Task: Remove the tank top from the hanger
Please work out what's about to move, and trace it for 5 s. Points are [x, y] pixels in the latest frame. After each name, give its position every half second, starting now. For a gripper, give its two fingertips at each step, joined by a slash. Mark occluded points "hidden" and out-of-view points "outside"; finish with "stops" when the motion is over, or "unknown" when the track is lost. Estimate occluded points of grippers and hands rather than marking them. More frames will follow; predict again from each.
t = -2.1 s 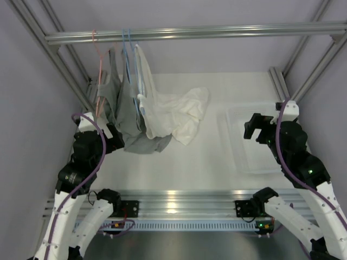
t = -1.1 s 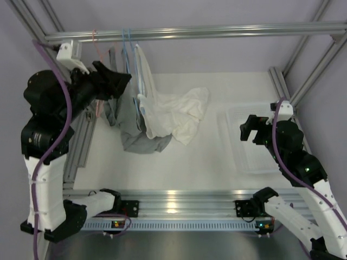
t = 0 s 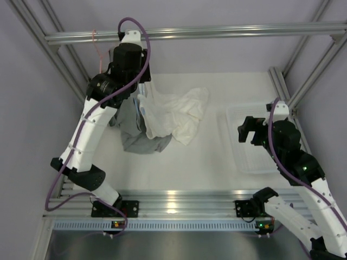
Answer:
white tank top: [169, 108] [170, 108] [171, 108] [171, 109] [171, 112] [171, 122] [170, 139] stops
blue wire hanger: [137, 76] [139, 75] [142, 74] [144, 79] [146, 86] [153, 107] [162, 129] [162, 131] [161, 132] [158, 134] [156, 124]
robot's left gripper: [135, 70]/[146, 70] [135, 74]/[143, 74] [140, 79]/[140, 79] [142, 78]/[143, 78] [141, 90]/[141, 90] [148, 116]/[149, 116] [155, 142]/[155, 142] [156, 145]/[156, 145] [156, 145]/[156, 145] [151, 151]/[151, 151] [144, 144]/[144, 144]
robot's right gripper: [239, 127]/[261, 127] [238, 127]/[260, 126] [238, 127]/[260, 126] [235, 128]/[257, 127] [234, 127]/[256, 126] [213, 130]/[229, 123] [183, 123]/[196, 115] [186, 113]/[194, 108] [190, 111]/[190, 111] [209, 97]/[209, 97] [204, 106]/[204, 106]

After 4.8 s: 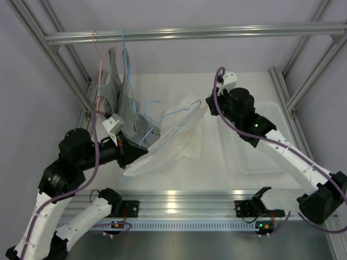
blue wire hanger: [157, 135] [155, 107] [160, 82] [152, 66] [141, 70] [151, 101] [157, 90] [160, 77] [161, 69] stops
robot's left gripper: [148, 150]/[148, 150] [147, 129]/[147, 129] [158, 104]/[158, 104] [150, 93]/[150, 93] [140, 96]/[140, 96] [145, 120]/[145, 120] [154, 90]/[154, 90] [160, 76]/[160, 76] [156, 83]/[169, 82] [133, 111]/[153, 111] [118, 130]/[137, 133]
robot's right gripper: [207, 99]/[208, 99] [193, 123]/[193, 123] [188, 134]/[188, 134] [185, 149]/[185, 149] [194, 142]/[194, 142] [197, 143]/[197, 143] [190, 145]/[206, 141] [192, 143]/[209, 139] [189, 147]/[205, 141] [170, 157]/[185, 145] [164, 154]/[178, 143]

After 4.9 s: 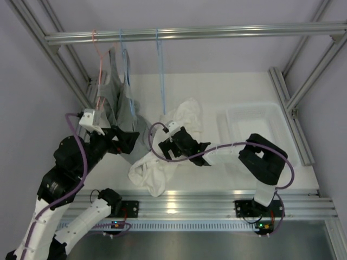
white tank top: [168, 147] [168, 148] [175, 156] [181, 164] [185, 167] [190, 170] [193, 171] [199, 146] [231, 100] [245, 103] [251, 125]
gray tank top: [133, 123] [133, 123] [140, 125] [147, 128] [149, 128] [151, 128] [152, 129] [156, 132] [158, 133] stops
robot's left gripper: [119, 129]/[138, 132] [101, 140]/[122, 139] stops
robot's right gripper: [164, 152]/[178, 141] [166, 153]/[175, 148] [181, 161]/[182, 161] [187, 156]/[190, 155] [190, 172]/[207, 165] [193, 182]/[201, 178] [202, 181]/[203, 180] [208, 137]/[209, 137] [246, 74]/[247, 74] [268, 87]/[269, 87] [269, 105]/[271, 105]

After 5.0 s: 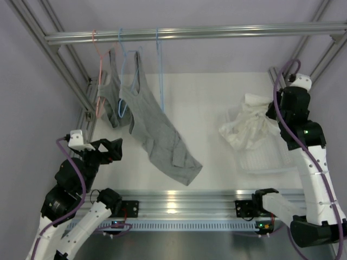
white tank top: [252, 123] [254, 130] [256, 137] [257, 140] stops
gray tank top: [159, 133] [159, 133] [159, 133] [159, 133] [159, 131] [157, 121] [157, 121] [157, 121] [157, 121] [156, 132] [154, 151]
blue wire hanger: [128, 76] [128, 76] [128, 76] [128, 76] [126, 74] [125, 72] [127, 73] [128, 73] [125, 73] [122, 98] [121, 136]
robot's left gripper: [100, 140]/[121, 138] [100, 141]/[121, 139] [99, 140]/[120, 137] [105, 109]/[128, 106] [120, 74]/[133, 72] [119, 76]/[135, 75] [113, 71]/[130, 70] [125, 74]/[128, 74] [124, 71]/[124, 71] [120, 107]/[121, 107] [112, 148]/[112, 148]
robot's right gripper: [272, 105]/[274, 105] [279, 113]/[280, 113] [253, 123]/[271, 130] [256, 112]/[277, 118] [248, 115]/[267, 118] [245, 117]/[264, 119] [244, 118]/[263, 119] [244, 119]/[262, 119] [243, 119]/[262, 119] [223, 131]/[232, 119] [144, 144]/[153, 124]

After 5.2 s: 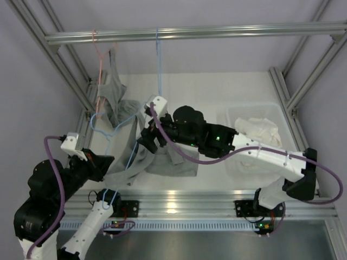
gray tank top: [153, 158] [155, 158] [155, 158] [154, 157] [154, 156] [152, 157] [155, 161] [159, 163] stops
blue wire hanger: [120, 149] [121, 153] [120, 152] [121, 151] [124, 150] [121, 147] [117, 117] [116, 88] [112, 72] [108, 96] [127, 105]
robot's left gripper: [113, 156]/[113, 156] [117, 159]/[117, 160] [115, 158]/[115, 158] [116, 158]/[116, 158] [118, 159]/[118, 159] [113, 159]/[113, 159] [107, 137]/[107, 137] [120, 94]/[120, 94] [114, 92]/[114, 92] [107, 112]/[107, 112] [121, 109]/[121, 109]
robot's right gripper: [137, 140]/[148, 124] [142, 128]/[150, 117] [144, 125]/[150, 117] [147, 121]/[147, 121] [161, 101]/[161, 101] [159, 100]/[159, 100] [160, 121]/[161, 121] [177, 140]/[178, 140] [186, 151]/[186, 151] [191, 154]/[191, 153] [182, 153]/[195, 147]

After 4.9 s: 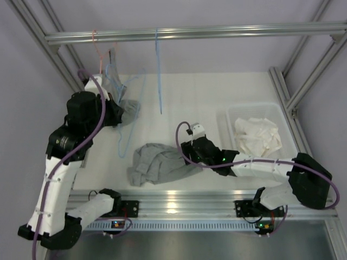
gray tank top: [162, 164] [162, 164] [162, 164] [162, 164] [162, 164] [162, 164] [165, 161] [173, 154] [202, 130] [238, 116] [250, 138]
blue wire hanger: [127, 108] [127, 76] [131, 66] [133, 70] [134, 71] stops
robot's left gripper: [121, 110]/[122, 110] [124, 76]/[124, 76] [129, 66]/[129, 66] [133, 74]/[134, 74] [110, 108]/[133, 106] [95, 139]/[116, 134] stops
robot's right gripper: [183, 154]/[194, 149] [180, 150]/[198, 142] [183, 151]/[200, 143] [182, 154]/[198, 145] [168, 172]/[182, 158] [152, 168]/[165, 154] [156, 167]/[160, 164] [174, 160]/[175, 160] [202, 129]/[202, 129] [259, 100]/[260, 101] [254, 140]/[254, 140]

